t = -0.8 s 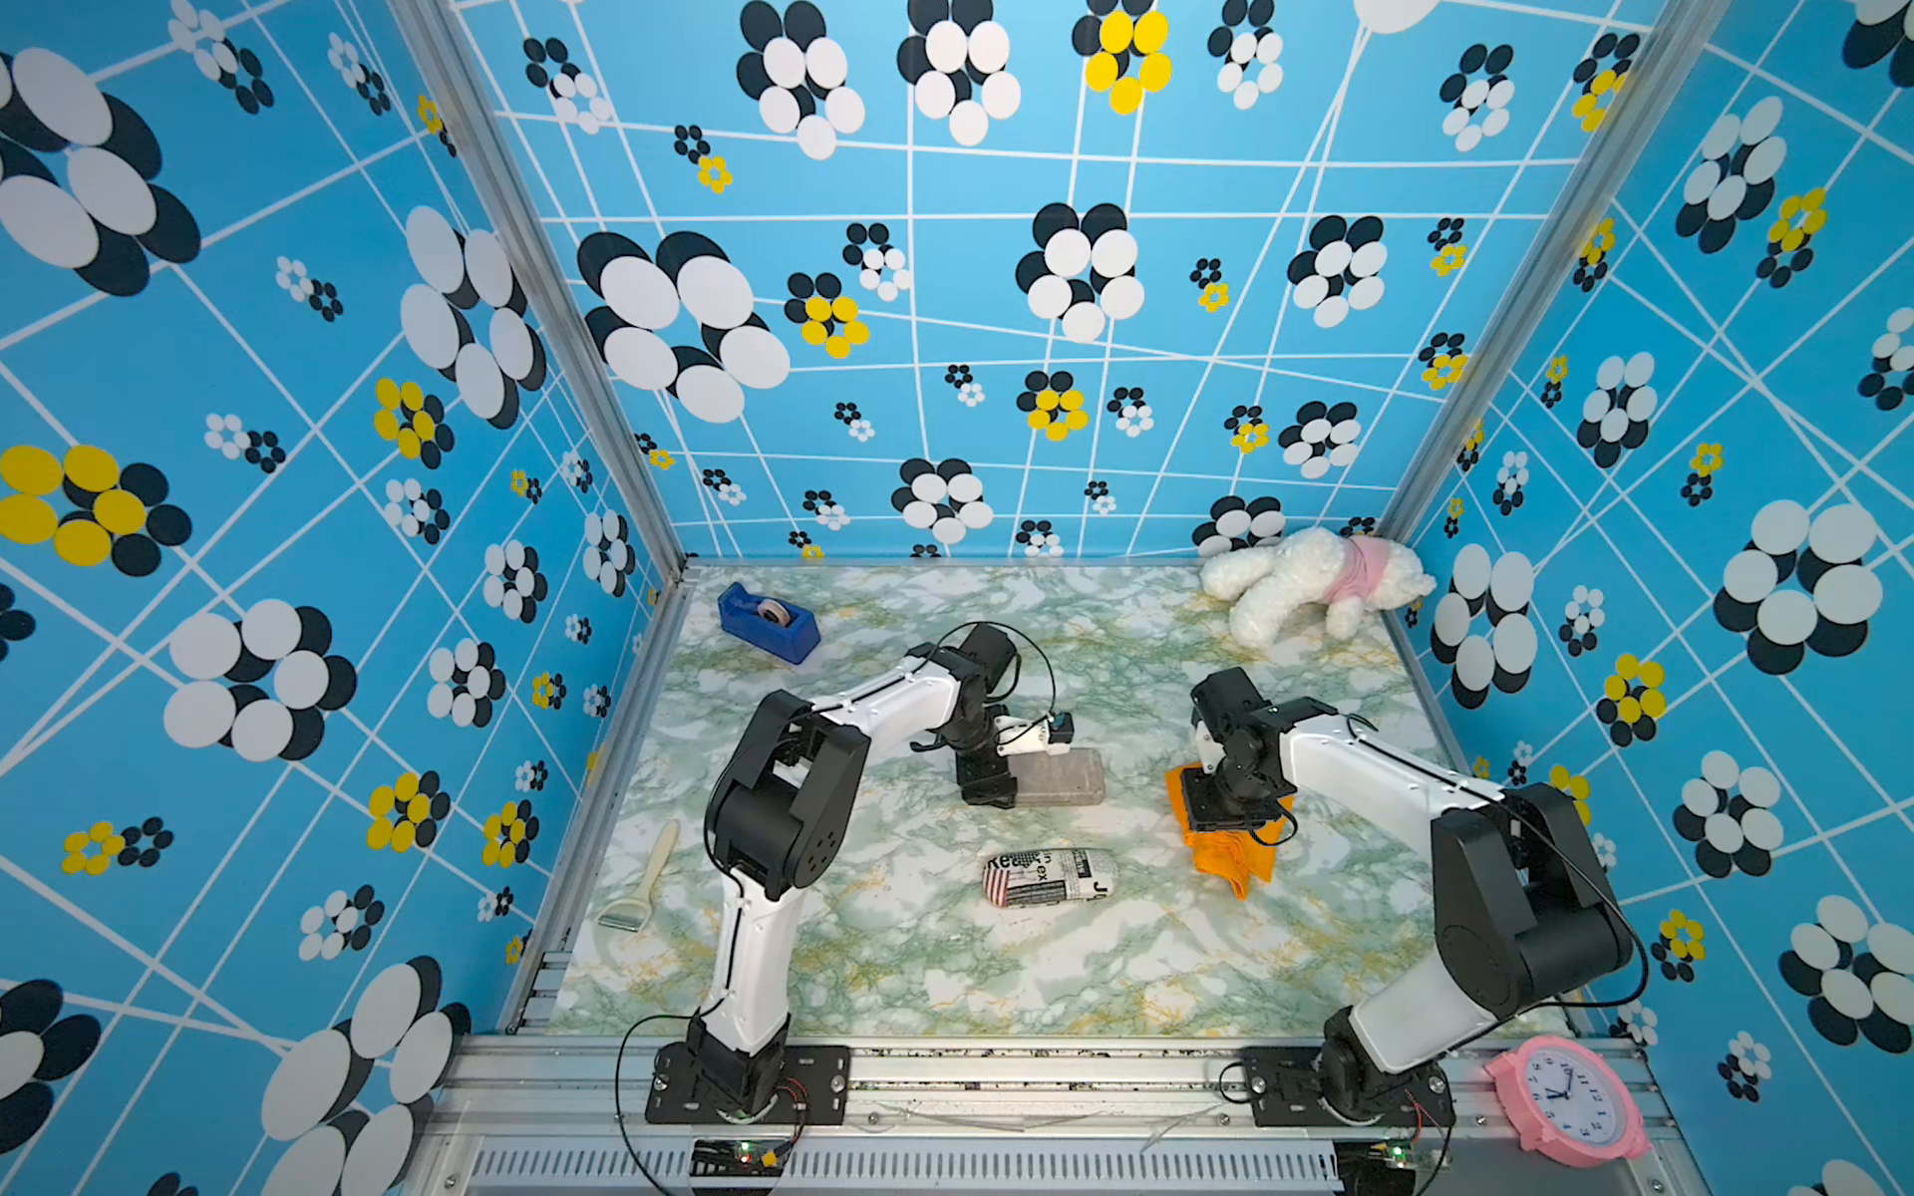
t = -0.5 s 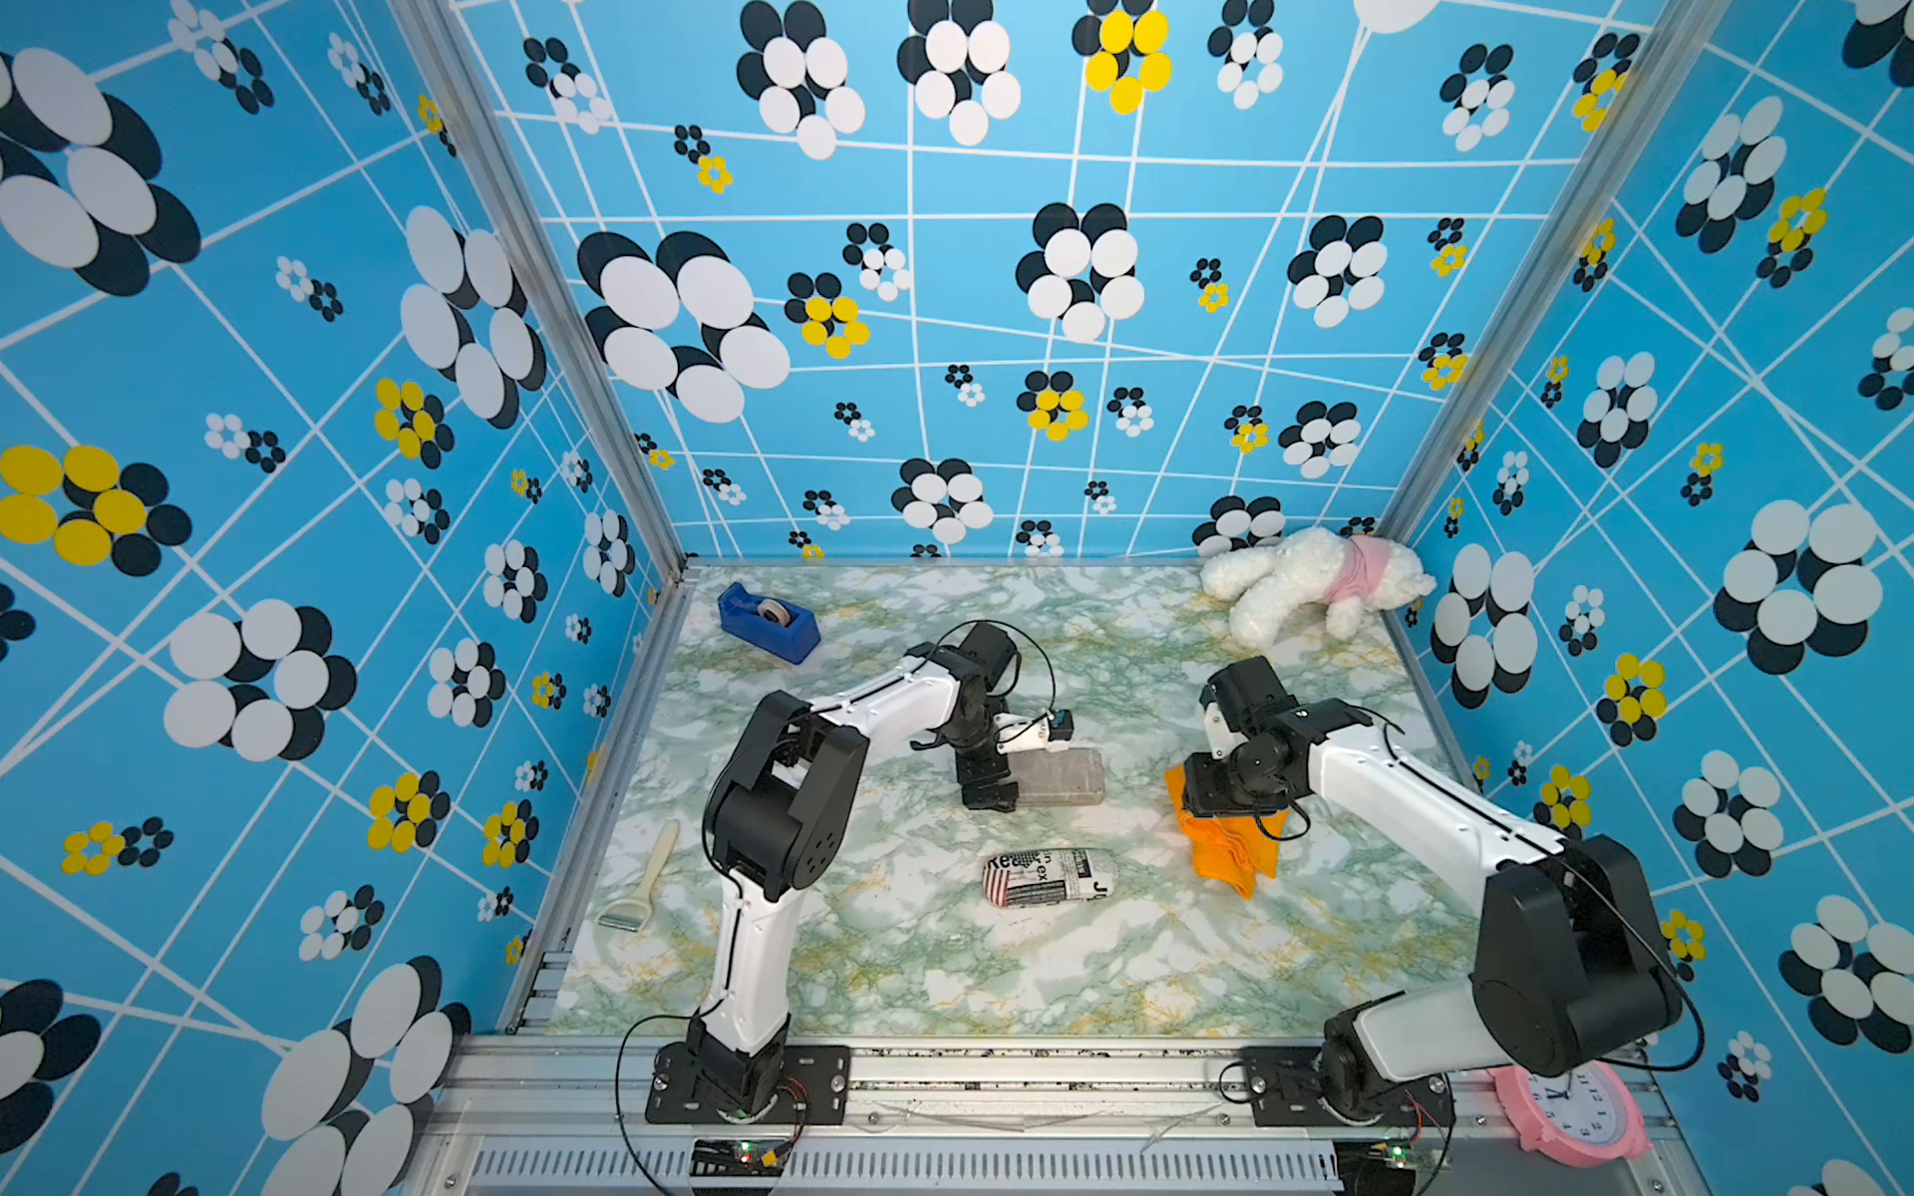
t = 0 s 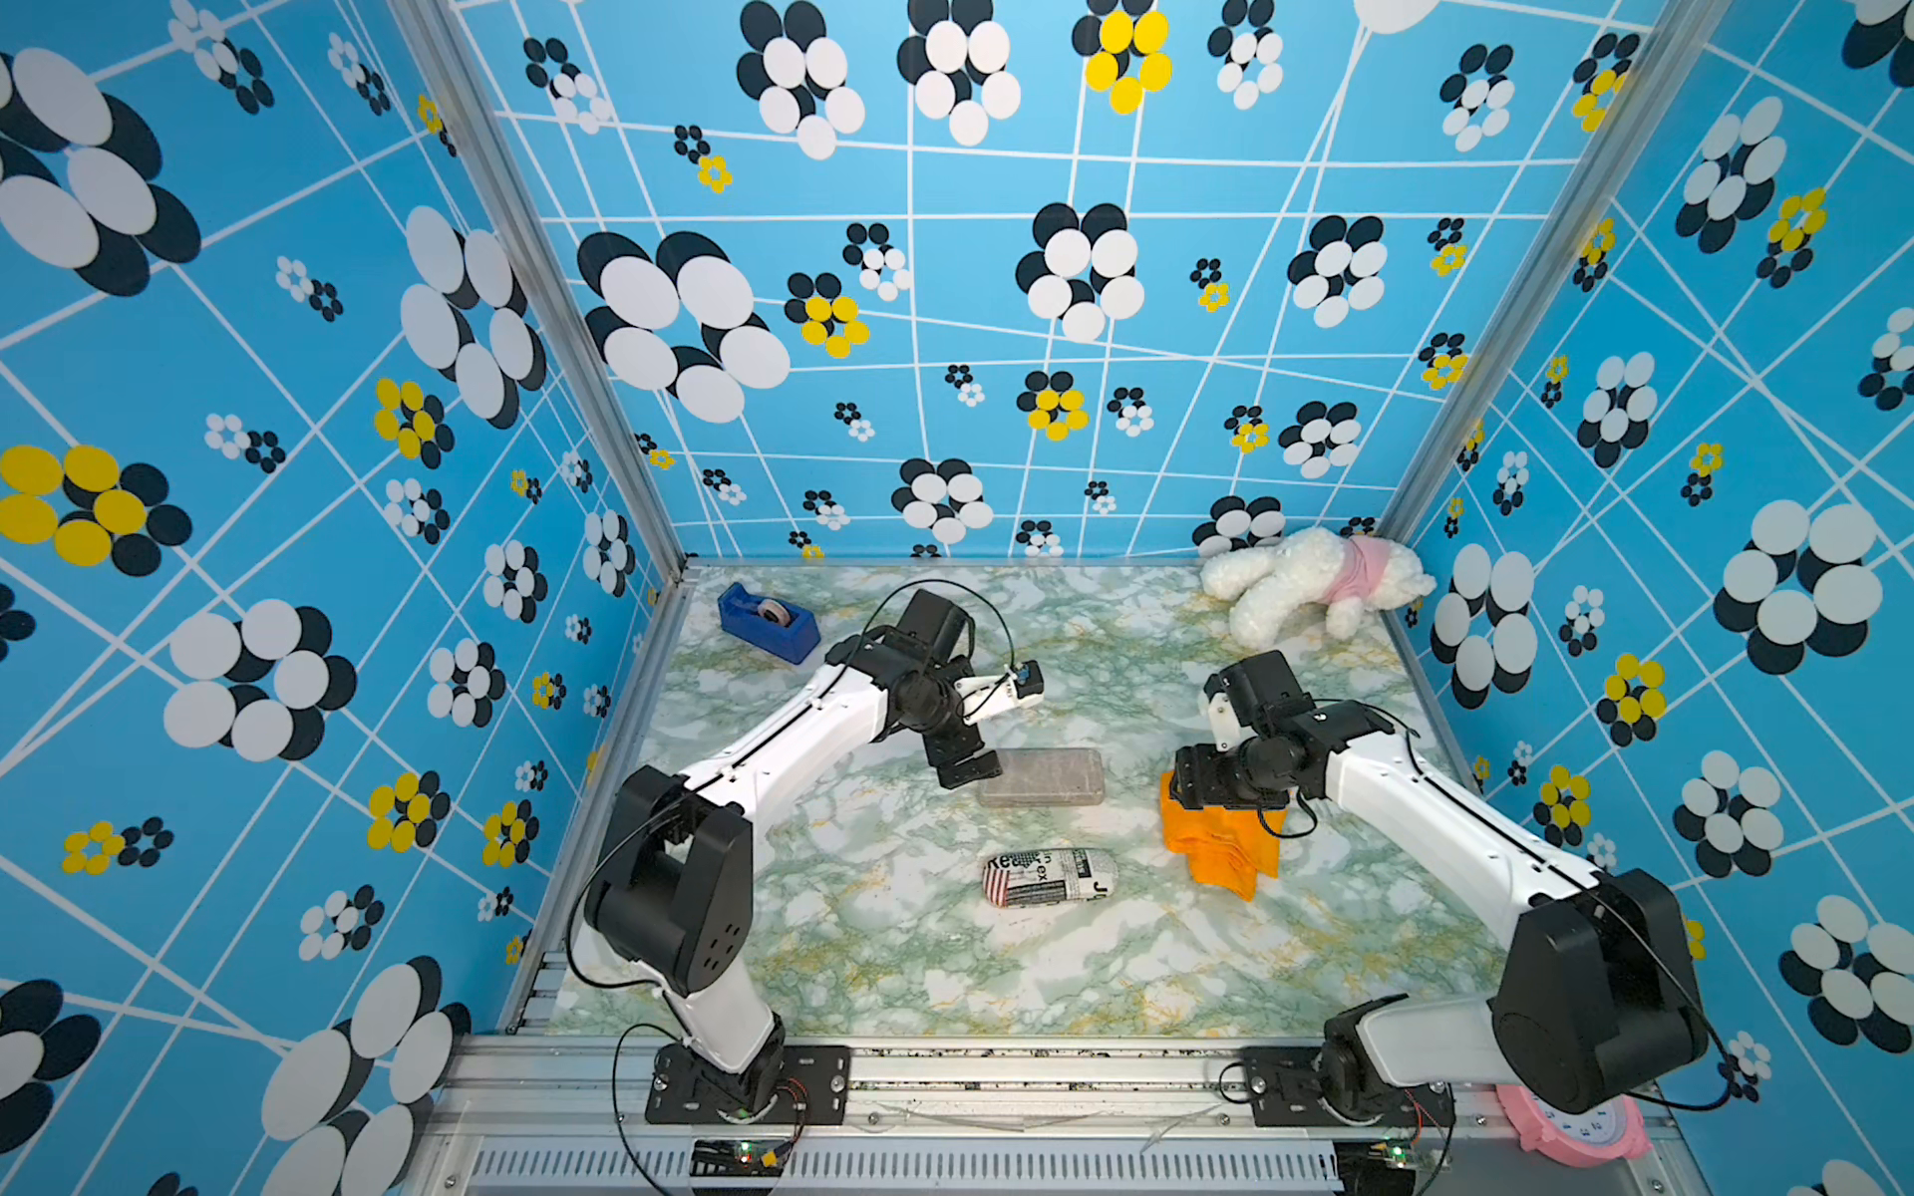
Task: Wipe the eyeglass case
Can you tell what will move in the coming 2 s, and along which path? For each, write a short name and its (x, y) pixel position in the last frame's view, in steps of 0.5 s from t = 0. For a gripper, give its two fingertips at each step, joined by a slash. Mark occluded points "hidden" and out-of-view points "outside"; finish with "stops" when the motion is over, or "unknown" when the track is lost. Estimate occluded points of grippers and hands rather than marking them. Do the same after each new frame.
robot's left gripper: (978, 705)/(997, 774) (880, 657)/(947, 695) (768, 746)/(846, 750) (756, 740)/(828, 738) (762, 719)/(834, 718)
robot's right gripper: (1173, 789)/(1226, 790) (1210, 690)/(1290, 685) (1249, 717)/(1330, 721) (1249, 734)/(1324, 741) (1255, 712)/(1330, 722)

